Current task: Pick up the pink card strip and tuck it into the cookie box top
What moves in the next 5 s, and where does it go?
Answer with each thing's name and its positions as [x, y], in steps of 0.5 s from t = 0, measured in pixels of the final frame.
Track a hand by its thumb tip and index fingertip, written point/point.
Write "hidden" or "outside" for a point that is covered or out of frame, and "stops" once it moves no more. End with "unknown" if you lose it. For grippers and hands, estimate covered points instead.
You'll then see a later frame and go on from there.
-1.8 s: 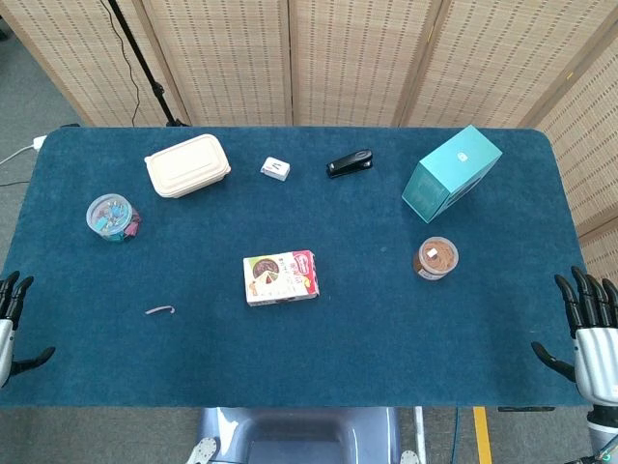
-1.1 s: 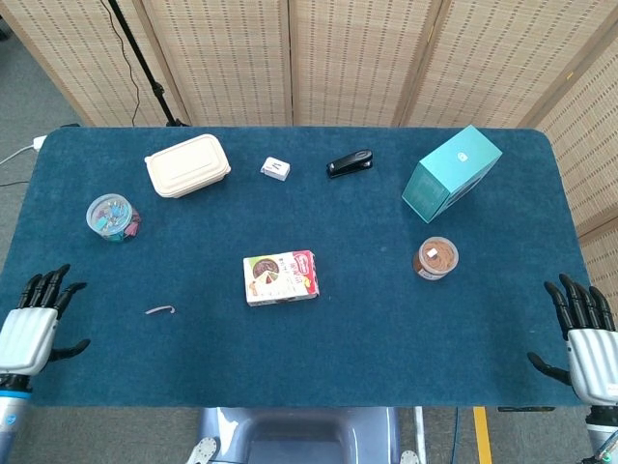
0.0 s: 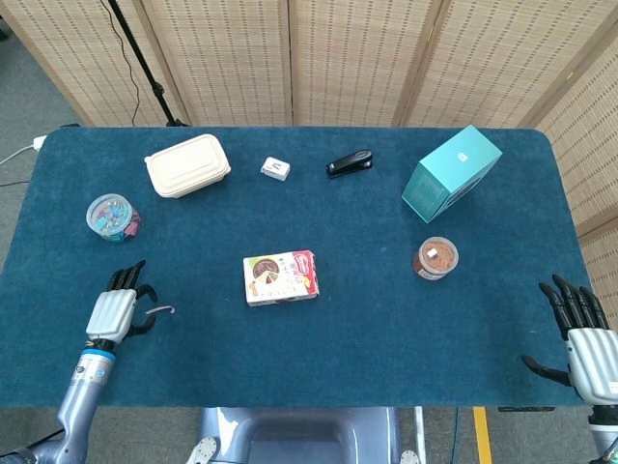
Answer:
pink card strip: [160, 309] [160, 309] [160, 311] [164, 291] [189, 259] [221, 255] hidden [259, 269] [263, 268] stops
left robot hand: [155, 315]/[155, 300] [153, 312]/[154, 304] [152, 310]/[153, 306] [155, 289]/[157, 285] [181, 256]/[183, 252] [214, 249]/[218, 245] [237, 259]/[241, 255] [248, 266]/[252, 262] [252, 268]/[257, 263] [245, 265]/[263, 213] [175, 282]/[180, 214]
right robot hand: [522, 357]/[540, 283] [523, 356]/[542, 282] [523, 356]/[541, 282] [522, 356]/[540, 282] [521, 355]/[539, 281] [519, 354]/[536, 281] [521, 352]/[539, 280] [524, 352]/[543, 279] [525, 352]/[545, 278] [526, 350]/[548, 277] [506, 328]/[523, 254]

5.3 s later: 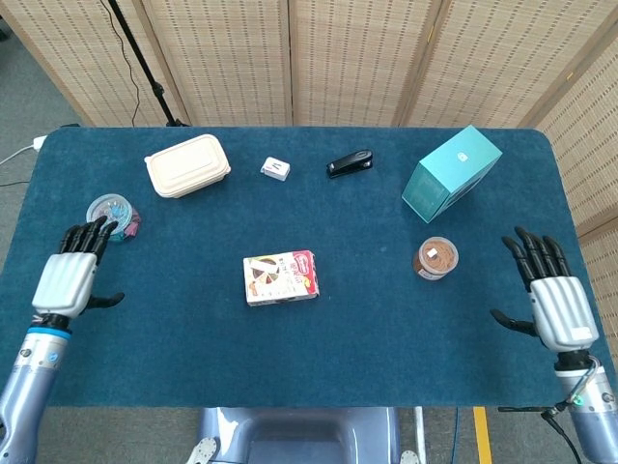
left robot hand: [124, 295]/[117, 223] [91, 303]/[71, 228] [75, 303]/[46, 227] [69, 305]/[37, 229] [68, 307]/[37, 230] [69, 307]/[38, 231] [68, 308]/[37, 231] [68, 309]/[37, 232] [69, 309]/[39, 233] stops
right robot hand: [491, 311]/[503, 238] [393, 285]/[380, 215] [321, 276]/[302, 208] [288, 272]/[268, 208] [277, 276]/[260, 235] [268, 278]/[258, 269] [258, 275]/[250, 265] [262, 273]/[255, 264] [267, 273]/[261, 266] [273, 275]/[267, 268] [280, 274]/[275, 266]

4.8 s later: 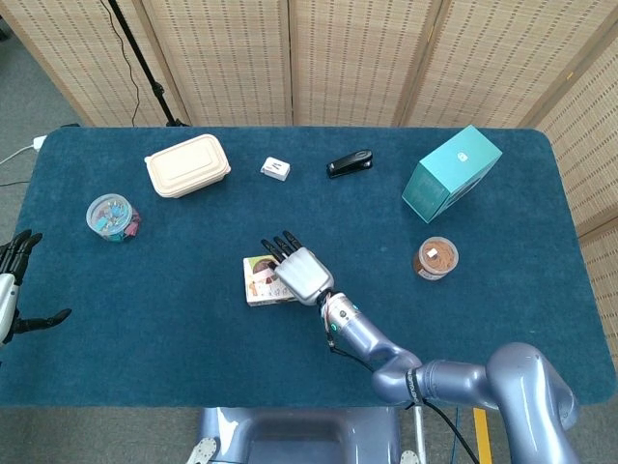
pink card strip: [265, 275] [272, 273] [273, 274] [277, 274] [279, 272] [279, 272] [279, 270] [278, 263] [280, 259] [283, 258] [291, 261]
right robot hand: [276, 276]/[271, 268] [285, 271]/[280, 263] [283, 271]/[278, 264] [286, 269]/[280, 261] [285, 268]/[279, 260] [283, 266]/[277, 258] [284, 264]/[278, 253] [289, 262]/[283, 252] [293, 263]/[288, 254] [294, 266]/[288, 259] [298, 267]/[292, 259]

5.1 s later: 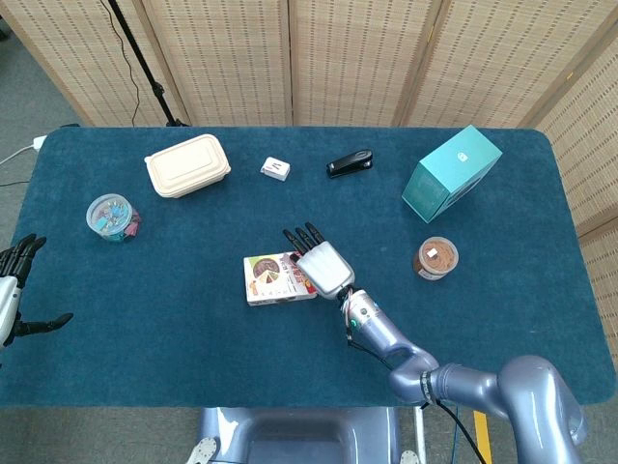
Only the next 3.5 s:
left robot hand: [72, 315]/[46, 238] [72, 315]/[46, 239] [72, 315]/[46, 239] [71, 315]/[44, 239] [71, 316]/[44, 239] [70, 317]/[43, 240] [67, 323]/[41, 247] [57, 338]/[28, 263]
right robot hand: [298, 267]/[293, 259] [300, 265]/[295, 257] [304, 263]/[298, 255] [301, 268]/[295, 260] [309, 262]/[303, 252] [308, 272]/[298, 259] [334, 282]/[309, 239] [397, 296]/[384, 229]

